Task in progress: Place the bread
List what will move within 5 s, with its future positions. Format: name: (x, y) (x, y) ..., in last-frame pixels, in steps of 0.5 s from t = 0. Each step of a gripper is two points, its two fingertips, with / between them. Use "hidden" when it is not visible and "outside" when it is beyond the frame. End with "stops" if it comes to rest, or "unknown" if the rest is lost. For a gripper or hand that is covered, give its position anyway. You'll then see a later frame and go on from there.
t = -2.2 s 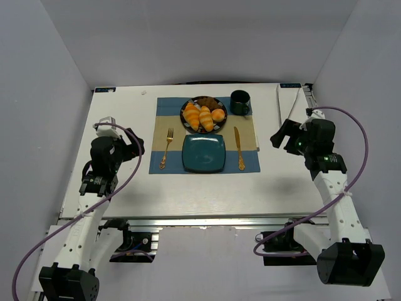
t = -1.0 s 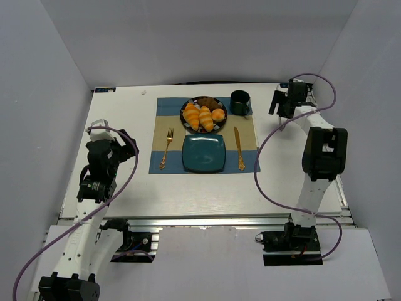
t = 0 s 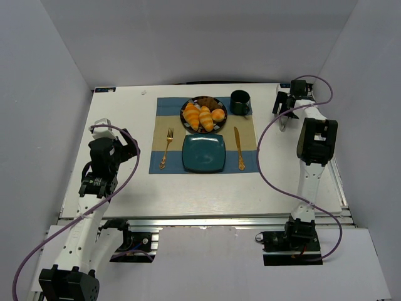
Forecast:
metal tongs: (286, 107) (286, 100) (286, 91) (240, 105) (206, 122) (216, 129) (216, 130) (219, 129) (221, 125) (218, 147) (212, 167)
small striped bread roll: (206, 119) (206, 119) (206, 119) hidden hidden (206, 119) (206, 119) (207, 114) (210, 107) (204, 130) (196, 152)
robot's right gripper: (277, 113)/(292, 117) (282, 115)/(289, 116) (285, 105)/(292, 106) (220, 112)/(229, 111) (204, 125)/(212, 123) (213, 137)/(221, 134) (215, 138)/(224, 136) (216, 139)/(221, 137) (221, 129)/(226, 128) (220, 159)/(224, 157) (214, 174)/(218, 173)

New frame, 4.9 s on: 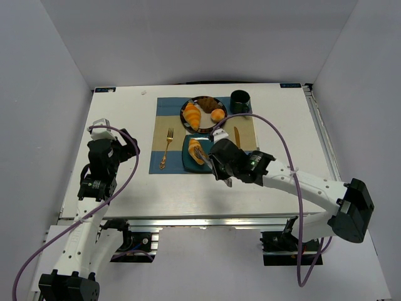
metal tongs: (213, 166) (211, 171) (211, 157) (205, 131) (199, 120) (201, 128) (202, 135) (202, 138) (205, 132) (217, 133) (232, 162)
large golden croissant: (192, 116) (192, 116) (192, 116) (192, 116) (192, 116) (192, 116) (192, 116) (192, 115) (193, 111) (201, 113) (214, 144)
robot's right gripper: (214, 171)/(218, 170) (210, 177)/(220, 173) (209, 161)/(219, 158) (204, 129)/(214, 127) (198, 128)/(207, 126) (200, 134)/(209, 132) (203, 142)/(212, 140) (204, 144)/(210, 143) (203, 135)/(208, 134) (225, 144)/(230, 142) (232, 168)/(237, 167)

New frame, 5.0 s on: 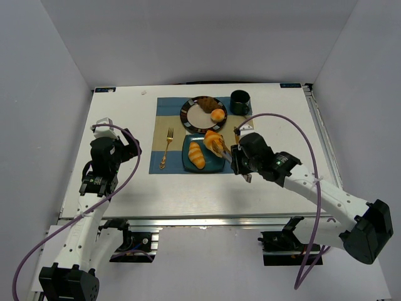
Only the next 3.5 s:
metal tongs: (232, 162) (230, 164) (239, 151) (265, 113) (278, 102) (281, 107) stops
robot's right gripper: (232, 166)/(238, 164) (227, 172)/(236, 169) (230, 168)/(241, 166) (259, 114)/(271, 115) (277, 103)/(286, 105) (276, 112)/(287, 115) (279, 101)/(297, 107) (239, 153)/(257, 157)

